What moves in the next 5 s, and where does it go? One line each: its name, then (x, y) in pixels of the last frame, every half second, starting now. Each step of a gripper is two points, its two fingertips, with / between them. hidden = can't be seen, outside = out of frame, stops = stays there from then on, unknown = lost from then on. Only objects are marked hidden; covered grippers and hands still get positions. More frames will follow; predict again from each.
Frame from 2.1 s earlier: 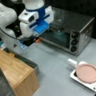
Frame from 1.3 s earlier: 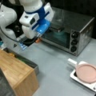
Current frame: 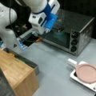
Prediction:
glass oven door: (54, 36) (54, 36) (54, 36) (54, 36) (54, 36) (53, 36) (53, 36) (51, 37) (49, 39) (48, 41) (47, 44)
gripper: (49, 30)/(56, 19) (51, 26)/(58, 16) (53, 22)/(60, 12) (51, 25)/(58, 16) (53, 25)/(60, 16) (53, 26)/(60, 17) (53, 27)/(59, 17) (51, 31)/(57, 21) (47, 37)/(52, 26) (45, 40)/(49, 29) (41, 45)/(46, 35)

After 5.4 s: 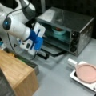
glass oven door: (46, 47) (46, 49) (46, 50) (46, 51) stops
gripper: (41, 49)/(45, 39) (40, 51)/(44, 41) (38, 53)/(43, 42) (37, 50)/(43, 39) (39, 47)/(44, 37) (42, 47)/(46, 36) (45, 45)/(47, 34) (47, 45)/(47, 33) (50, 43)/(48, 32) (53, 43)/(49, 32) (53, 43)/(48, 33)

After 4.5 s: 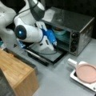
metal oven tray: (59, 35) (59, 35) (59, 35) (59, 35) (59, 35) (59, 35) (59, 35) (59, 35) (59, 35) (58, 36) (57, 38)
mint green bowl: (59, 29) (59, 29) (59, 29) (59, 29) (59, 29) (59, 29) (59, 29) (59, 29) (59, 29) (58, 30) (56, 31)
orange toy carrot: (59, 29) (59, 29) (59, 29) (59, 29) (59, 29) (59, 29) (59, 29) (59, 29) (59, 29) (58, 29) (56, 31)
gripper: (53, 43)/(49, 32) (53, 43)/(48, 33) (53, 43)/(46, 34) (55, 41)/(48, 32) (56, 40)/(49, 31) (57, 39)/(51, 31) (58, 40)/(52, 31) (58, 40)/(52, 32) (56, 38)/(54, 35) (56, 38)/(54, 36) (53, 41)/(52, 38)

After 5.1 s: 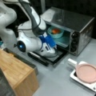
metal oven tray: (56, 38) (55, 40) (53, 42) (52, 43) stops
mint green bowl: (56, 32) (53, 34) (51, 35) (51, 36) stops
orange toy carrot: (56, 31) (53, 33) (51, 35) (51, 36) stops
gripper: (52, 41)/(51, 39) (49, 44)/(48, 41) (47, 46)/(46, 43) (47, 47)/(44, 42) (48, 50)/(43, 41) (45, 52)/(42, 42) (45, 50)/(43, 39) (46, 47)/(46, 36) (47, 45)/(48, 34) (46, 45)/(48, 35) (44, 45)/(47, 35)

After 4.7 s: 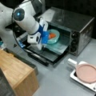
mint green bowl: (51, 37) (51, 37) (51, 37) (51, 37) (51, 37) (51, 37) (50, 37) (50, 37) (50, 38) (50, 39) (53, 40)
orange toy carrot: (51, 36) (51, 36) (51, 36) (51, 36) (51, 36) (51, 36) (50, 36) (50, 37) (50, 37) (50, 38) (52, 40)
gripper: (45, 45)/(47, 35) (44, 45)/(47, 36) (45, 45)/(49, 36) (46, 46)/(49, 37) (46, 47)/(49, 38) (47, 45)/(49, 40) (48, 43)/(48, 42) (48, 43)/(48, 42) (47, 44)/(47, 43) (47, 45)/(47, 45) (49, 47)/(49, 46)

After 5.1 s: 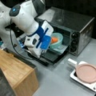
mint green bowl: (54, 41) (56, 42) (59, 42) (62, 43) (65, 51) (69, 64) (73, 78) (72, 89) (72, 94) (72, 94) (73, 94)
orange toy carrot: (53, 40) (55, 41) (58, 41) (60, 42) (63, 50) (67, 62) (70, 76) (70, 88) (70, 93) (71, 94) (72, 94)
gripper: (49, 47)/(49, 47) (51, 50)/(51, 49) (52, 50)/(53, 49) (55, 51)/(55, 50) (57, 60)/(57, 60) (61, 74)/(62, 73) (64, 90)/(65, 89) outside outside outside outside

